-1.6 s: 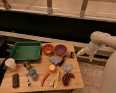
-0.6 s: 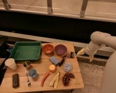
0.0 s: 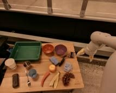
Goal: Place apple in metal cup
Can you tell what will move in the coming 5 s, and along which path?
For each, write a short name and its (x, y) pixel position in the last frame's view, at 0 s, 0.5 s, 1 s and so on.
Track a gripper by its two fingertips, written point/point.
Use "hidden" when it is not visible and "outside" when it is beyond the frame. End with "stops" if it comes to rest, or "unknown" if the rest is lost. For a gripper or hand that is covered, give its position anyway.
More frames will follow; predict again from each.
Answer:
robot's right gripper: (79, 55)/(91, 60) (79, 55)/(91, 60) (69, 60)/(83, 61) (57, 69)/(70, 66) (53, 71)/(66, 67) (52, 69)/(65, 65) (50, 65)/(63, 61) (46, 62)/(59, 59) (46, 63)/(58, 61) (45, 65)/(57, 63) (45, 65)/(57, 63)

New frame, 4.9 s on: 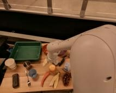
yellow-orange apple: (52, 68) (52, 68) (52, 68) (52, 68) (50, 65) (44, 61) (36, 57) (36, 57) (29, 57) (25, 59) (25, 61)
robot's right gripper: (45, 65)/(57, 63) (48, 66)/(60, 65) (48, 68)/(59, 67) (49, 69)/(56, 68) (50, 66)/(51, 66) (45, 62)/(45, 62) (36, 57)/(37, 57) (36, 57)/(37, 57) (29, 57)/(29, 57) (22, 61)/(29, 58) (20, 63)/(30, 59)

